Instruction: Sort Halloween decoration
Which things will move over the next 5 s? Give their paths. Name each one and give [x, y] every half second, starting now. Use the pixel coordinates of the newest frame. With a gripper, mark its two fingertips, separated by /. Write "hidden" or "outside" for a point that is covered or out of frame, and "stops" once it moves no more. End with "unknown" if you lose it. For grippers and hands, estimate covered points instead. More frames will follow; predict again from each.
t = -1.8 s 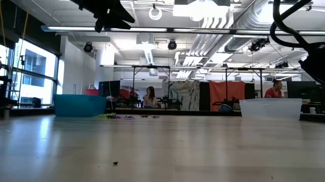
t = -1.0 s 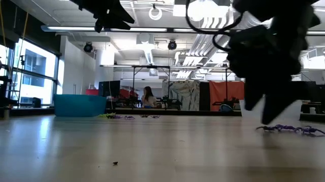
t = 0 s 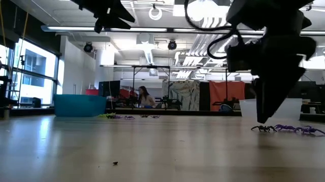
black toy spider: [264, 129] [264, 129] [264, 129] [270, 126] [231, 80] [190, 36] hidden hidden hidden hidden hidden
robot's left gripper: [131, 28]/[134, 22] [131, 28]/[135, 21] [131, 28]/[135, 21] [131, 27]/[134, 21] [132, 12]/[136, 7] [155, 22]/[158, 15] outside outside outside outside outside
robot's right gripper: [266, 116]/[260, 122] [264, 125]/[246, 121] [268, 136]/[251, 130] [267, 132]/[266, 132] [226, 88]/[226, 88] outside outside outside outside outside outside

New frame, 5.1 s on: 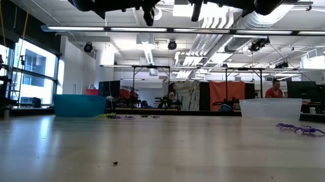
robot's left gripper: outside [134, 7]/[134, 7] outside outside outside outside outside [95, 73]/[91, 67] [112, 110]/[107, 112] [113, 113]/[109, 116] [111, 110]/[107, 111]
robot's right gripper: outside outside/[192, 5] [194, 16]/[198, 26] [196, 21]/[199, 31] [196, 24]/[201, 33] [196, 24]/[201, 34] [197, 26]/[202, 36] [197, 26]/[202, 36] [197, 26]/[202, 37] [197, 26]/[202, 37] [195, 32]/[201, 42]

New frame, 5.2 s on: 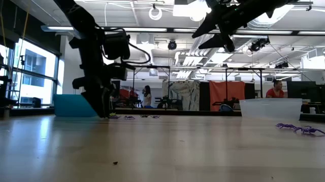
black toy spider: [106, 117] [100, 117] [97, 118] [94, 119] [93, 119] [90, 119] hidden hidden hidden hidden hidden
teal plastic bin: [80, 105] [83, 100] [92, 103] [97, 105] stops
robot's left gripper: [108, 116]/[103, 117] [99, 120]/[96, 120] [97, 106]/[90, 103] [97, 99]/[89, 99] [96, 118]/[88, 120] [92, 116]/[92, 116] [103, 6]/[103, 5] outside outside outside outside
robot's right gripper: [192, 38]/[199, 48] [189, 28]/[194, 40] [189, 26]/[194, 38] [189, 25]/[193, 37] [189, 25]/[193, 37] [189, 26]/[194, 38] [186, 9]/[188, 23] outside outside outside/[185, 7] outside/[186, 12]

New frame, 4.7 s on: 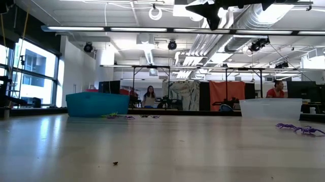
black toy spider: [145, 116] [145, 116] [145, 116] [145, 116] [145, 116] [145, 116] [145, 116] [145, 116] [145, 116] [147, 116] [163, 116]
robot's left gripper: outside outside outside [81, 9]/outside [134, 25]/[136, 14] [129, 7]/outside [124, 4]/outside [123, 4]/outside [123, 5]/outside [123, 7]/outside [122, 9]/outside
robot's right gripper: outside/[186, 8] outside/[186, 12] outside/[186, 12] outside/[185, 7] outside/[185, 5] [164, 22]/[168, 36] [138, 83]/[147, 89] [145, 107]/[145, 107] [143, 112]/[143, 112] [148, 114]/[148, 114] [168, 117]/[168, 117]

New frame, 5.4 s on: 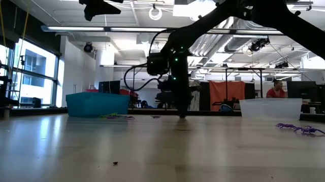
black toy spider: [182, 117] [199, 119] [230, 122] [230, 122] [230, 122] [230, 122] [224, 120] [206, 75] [193, 51] [180, 26] [170, 6]
robot's left gripper: [121, 12]/[123, 3] [121, 12]/[123, 3] [120, 14]/[123, 6] [120, 14]/[123, 6] [120, 14]/[123, 6] [119, 15]/[123, 6] [119, 15]/[123, 6] [122, 18]/[125, 10] [164, 17]/[163, 10] [169, 16]/[168, 10] [170, 9]/[168, 3]
robot's right gripper: [185, 119]/[185, 119] [203, 120]/[203, 120] [225, 79]/[225, 79] [229, 105]/[229, 108] [233, 120]/[226, 118] [238, 130]/[229, 128] [226, 120]/[226, 120] [207, 76]/[207, 76] [178, 15]/[178, 15] [174, 10]/[174, 10] [172, 10]/[172, 10]

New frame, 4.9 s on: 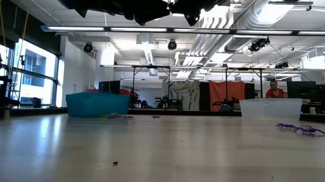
black toy spider: [170, 7] [169, 5] [168, 3] [164, 6] [153, 16] [139, 22] [123, 19] [111, 17] hidden hidden hidden
robot's left gripper: [170, 12]/[167, 6] [170, 5]/[168, 2] [172, 6]/[171, 6] [168, 9]/[168, 9] [151, 20]/[151, 20] [146, 25]/[146, 25] [146, 24]/[146, 24] [77, 23]/[77, 23] outside outside outside
robot's right gripper: [172, 10]/[172, 10] [170, 8]/[170, 8] [170, 9]/[170, 9] [175, 18]/[175, 21] [224, 40]/[223, 50] [243, 56]/[241, 67] [239, 54]/[236, 65] [230, 61]/[228, 65] [226, 64]/[227, 67] stops

